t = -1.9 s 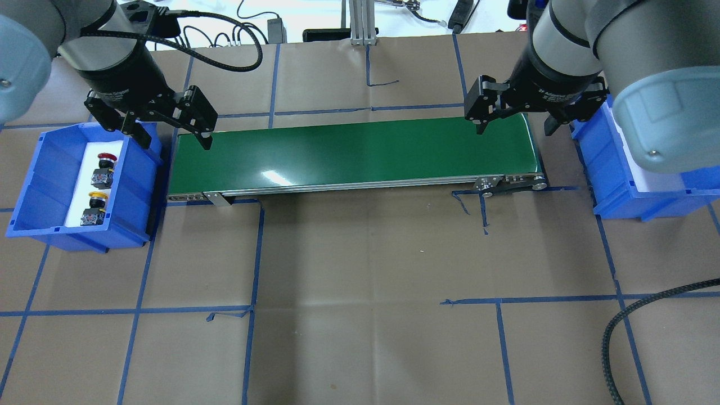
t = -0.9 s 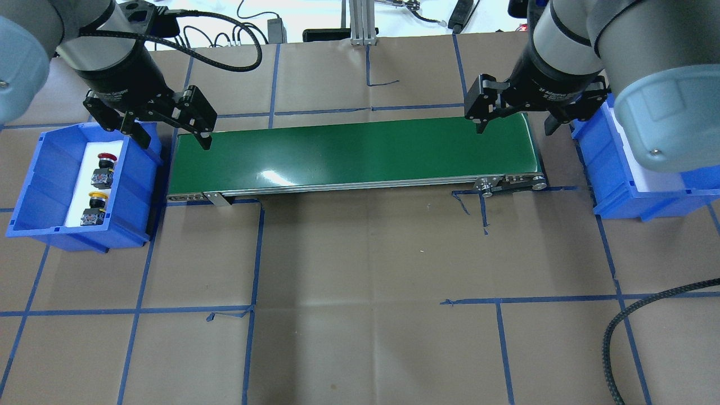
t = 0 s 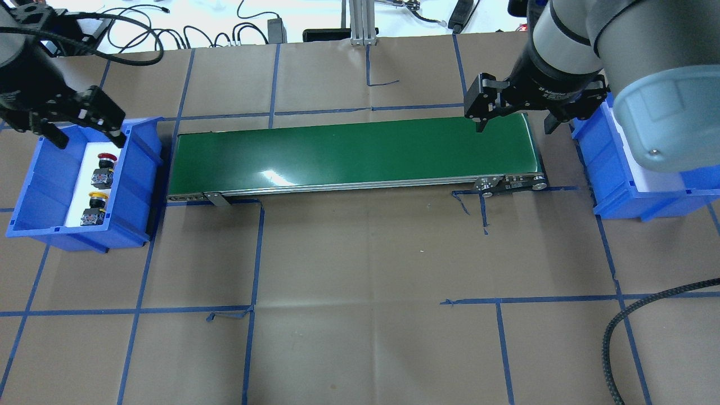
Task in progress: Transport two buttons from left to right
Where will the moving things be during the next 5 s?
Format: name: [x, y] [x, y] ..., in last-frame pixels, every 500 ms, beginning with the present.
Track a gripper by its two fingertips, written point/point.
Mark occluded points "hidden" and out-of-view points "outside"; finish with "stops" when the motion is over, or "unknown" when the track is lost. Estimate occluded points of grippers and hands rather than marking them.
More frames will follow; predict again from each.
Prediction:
yellow-capped push button: [95, 208] [95, 208] [95, 208] [95, 208] [95, 208] [95, 208] [95, 208] [91, 206] [73, 195] [51, 168] [77, 140]
robot's left gripper: [70, 145]/[124, 144] outside/[40, 171] outside/[45, 186] [33, 200]/[76, 198] [64, 210]/[103, 210] [78, 218]/[116, 218] [81, 219]/[117, 218] [88, 216]/[105, 216] [72, 206]/[90, 205] [35, 181]/[54, 180] [60, 141]/[80, 141]

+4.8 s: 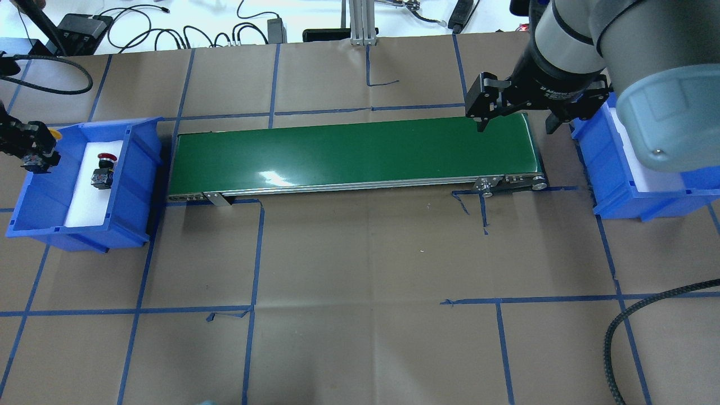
yellow-capped push button: [42, 151] [114, 130] [174, 119] [200, 133] [227, 148] [247, 156] [256, 155] [265, 154] [275, 153] [284, 152] [292, 151]
robot's left gripper: [36, 162]/[55, 162] [101, 124]/[121, 125] [183, 125]/[202, 124] [229, 142]/[246, 141] [236, 159]/[252, 158] [226, 155]/[258, 153] [199, 135]/[243, 132] [173, 117]/[221, 116] [94, 117]/[141, 117] [39, 128]/[85, 129] [43, 137]/[86, 137]

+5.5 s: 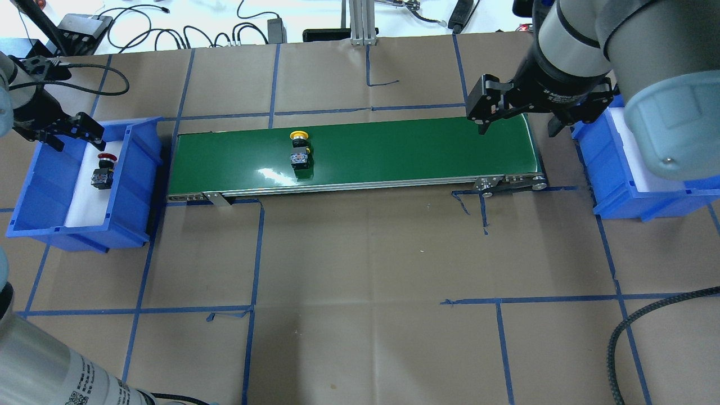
yellow-capped push button: [300, 151] [309, 150] [318, 149] [327, 149] [336, 148] [346, 148] [355, 147] [364, 146] [374, 146] [384, 145] [394, 144]
red-capped push button: [103, 171] [103, 171] [102, 171] [100, 170] [92, 168] [62, 162] [80, 156] [141, 148] [177, 148] [203, 155] [215, 155]
robot's left gripper: [61, 147]/[100, 146] [84, 159]/[120, 158] [91, 165]/[126, 165] [100, 169]/[120, 168] [92, 163]/[105, 163] [58, 156]/[73, 155] [60, 151]/[77, 150] [135, 140]/[152, 138] [172, 148]/[188, 146] [199, 152]/[213, 151] [209, 149]/[223, 147]

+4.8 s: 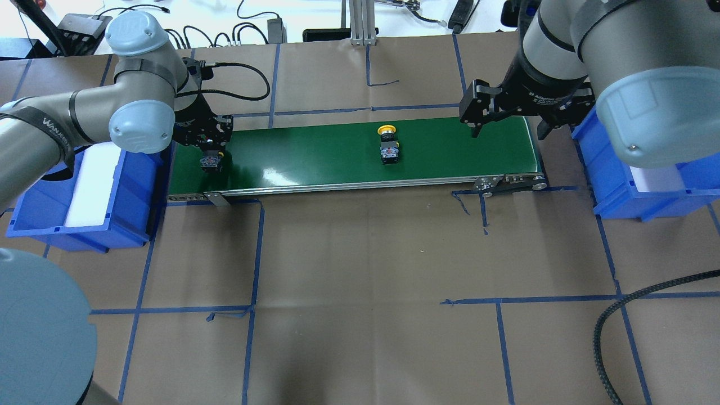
yellow-capped push button: [389, 144] [399, 144] [409, 143] [419, 142] [429, 142] [440, 141] [450, 141] [461, 139] [471, 139] [502, 121] [599, 85]
red-capped push button: [212, 155] [218, 154] [228, 154] [239, 154] [249, 153] [259, 153] [268, 152] [280, 151] [290, 151] [299, 150] [310, 149]
robot's left gripper: [208, 150]/[222, 149] [202, 143]/[226, 140] [177, 133]/[221, 128] [166, 146]/[218, 141] [166, 149]/[220, 147] [156, 148]/[211, 145] stops
robot's right gripper: [477, 131]/[538, 134] [477, 131]/[537, 134] [474, 127]/[533, 130] [456, 112]/[508, 116] [439, 107]/[486, 112] [435, 121]/[478, 126] [432, 131]/[474, 135] [434, 137]/[474, 140] [457, 148]/[483, 149] [487, 134]/[506, 135] [587, 92]/[609, 91]

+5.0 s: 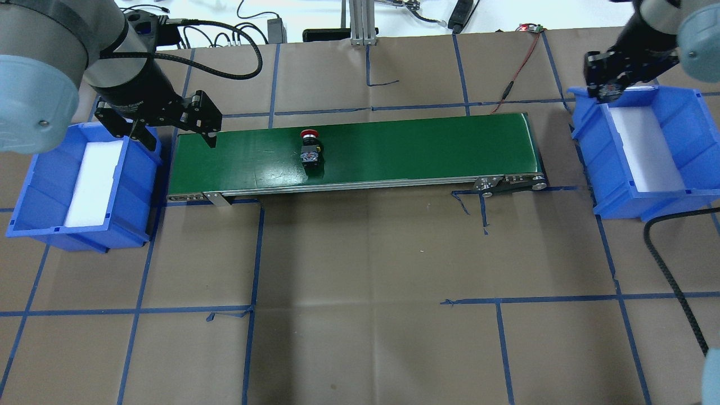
yellow-capped push button: [609, 82] [680, 108] [670, 148] [653, 163] [647, 172] stops
red-capped push button: [311, 149] [320, 148] [329, 147] [341, 146] [350, 145] [360, 145] [370, 144] [380, 144] [389, 143] [399, 143] [408, 142]
robot's right gripper: [598, 92]/[620, 90] [676, 112]/[699, 111] [659, 154]/[679, 155] [644, 170]/[663, 170] [639, 182]/[658, 183] [633, 173]/[675, 175] [660, 114]/[710, 111] [614, 64]/[669, 60] [534, 63]/[592, 66] [486, 80]/[542, 85] [471, 109]/[524, 114]

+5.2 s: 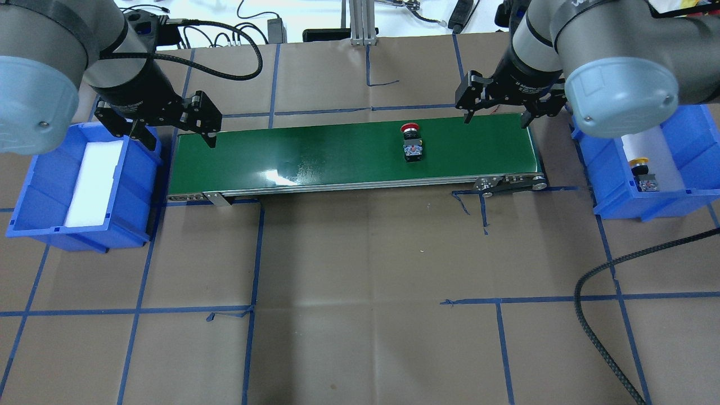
red-capped push button: [412, 142] [422, 141] [432, 141] [443, 140] [453, 140] [483, 130] [545, 104] [606, 79] [671, 79] [651, 103] [636, 123]
robot's right gripper: [470, 117]/[522, 122] [456, 110]/[505, 113] [444, 108]/[490, 110] [439, 112]/[483, 114] [436, 133]/[477, 135] [443, 145]/[480, 146] [474, 136]/[493, 136] [571, 91]/[594, 90] [664, 86]/[687, 85] [643, 108]/[662, 106] [625, 130]/[643, 129]

